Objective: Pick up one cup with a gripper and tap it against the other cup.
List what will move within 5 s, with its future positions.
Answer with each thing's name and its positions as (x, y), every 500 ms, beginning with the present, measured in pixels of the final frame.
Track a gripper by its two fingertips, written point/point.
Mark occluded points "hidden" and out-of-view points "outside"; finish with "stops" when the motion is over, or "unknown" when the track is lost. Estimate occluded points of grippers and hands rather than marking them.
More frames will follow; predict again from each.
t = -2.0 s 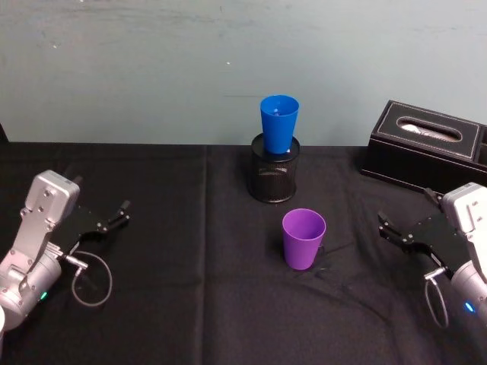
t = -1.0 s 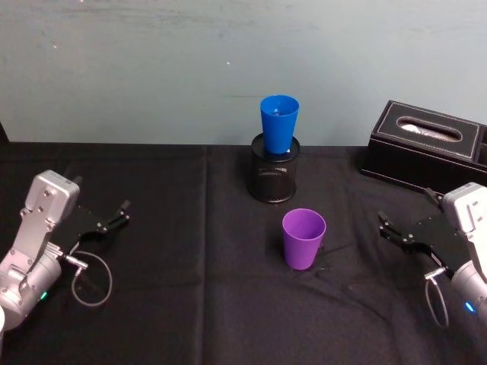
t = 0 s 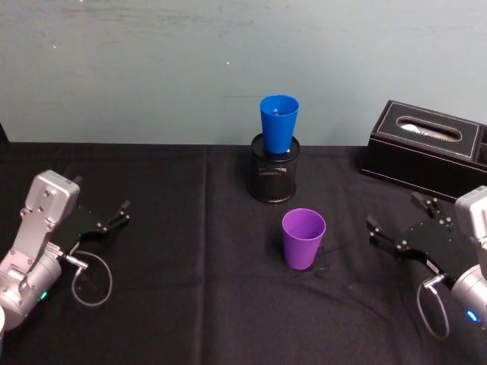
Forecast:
robot's right gripper: (369, 224)/(411, 200) (351, 242)/(390, 217) (320, 258)/(356, 229) (299, 259)/(333, 228) (295, 252)/(329, 221) (291, 245)/(324, 217) (286, 246)/(318, 217) stops

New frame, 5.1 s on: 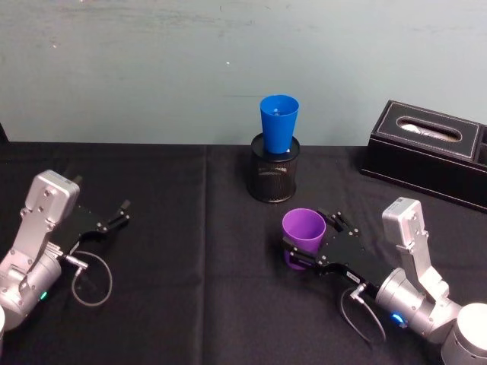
purple plastic cup: (303, 238) (303, 238) (304, 236) (304, 236) (304, 236) (303, 206) (311, 170) (317, 153) (318, 150) (315, 143) (310, 135)
robot's right gripper: (284, 244)/(317, 216) (284, 244)/(317, 216) (287, 240)/(314, 218) (288, 239)/(312, 218) (288, 239)/(312, 218) (287, 213)/(313, 191) (293, 169)/(322, 149) (300, 150)/(330, 132) (299, 151)/(330, 133) (296, 145)/(326, 127) (290, 135)/(320, 119)

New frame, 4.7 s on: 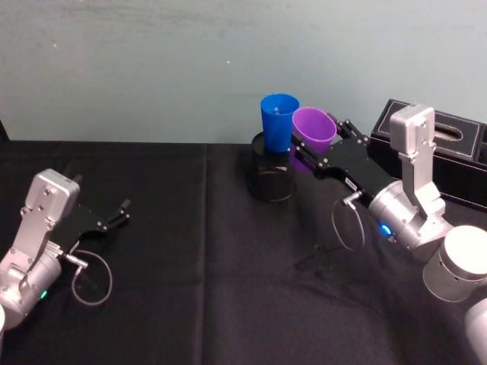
purple plastic cup: (313, 138) (307, 133) (304, 129) (301, 126) (301, 125) (306, 135) (311, 144) (316, 154) stops
robot's right gripper: (294, 139)/(324, 122) (290, 132)/(319, 116) (286, 128)/(314, 112) (283, 124)/(311, 108) (283, 124)/(311, 108) (288, 131)/(316, 115) (294, 143)/(323, 127) (298, 154)/(327, 137) stops

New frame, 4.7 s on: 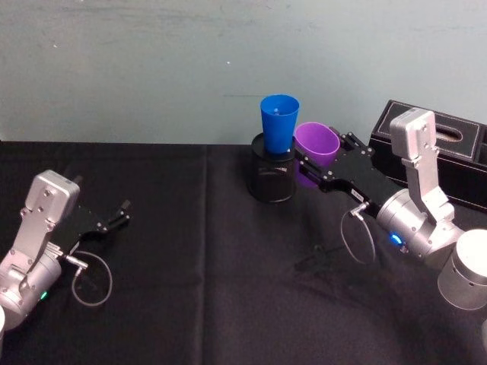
purple plastic cup: (316, 153) (316, 154) (316, 155) (316, 163) (318, 182) (318, 201) (315, 218) (314, 229) (315, 236) (312, 240) (310, 242)
robot's right gripper: (298, 153)/(327, 135) (298, 153)/(327, 135) (298, 153)/(327, 135) (296, 162)/(324, 143) (300, 185)/(328, 165) (301, 201)/(329, 181) (297, 221)/(324, 201) (298, 231)/(325, 211) (298, 237)/(325, 218) (296, 242)/(322, 222) (293, 244)/(319, 223)

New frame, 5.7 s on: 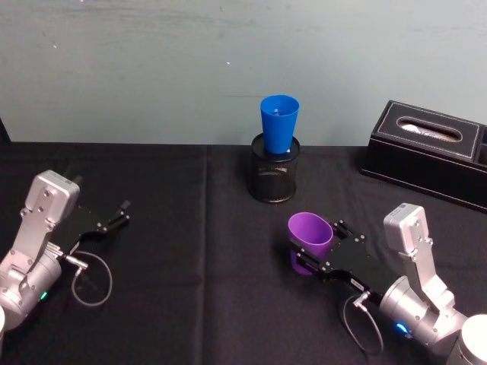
robot's right gripper: (293, 244)/(319, 224) (293, 244)/(319, 224) (293, 244)/(319, 224) (293, 244)/(319, 224) (293, 244)/(319, 224) (293, 244)/(319, 224) (293, 244)/(319, 224) (290, 247)/(323, 221) (289, 248)/(324, 221) (290, 242)/(326, 214) (298, 222)/(336, 195)

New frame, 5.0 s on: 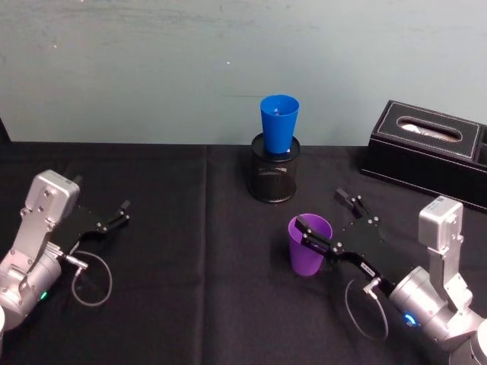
robot's right gripper: (298, 222)/(336, 195) (300, 219)/(338, 193) (299, 219)/(337, 193) (300, 220)/(338, 194) (309, 216)/(349, 194) (334, 204)/(377, 188) (343, 208)/(387, 195) (342, 218)/(385, 205) stops

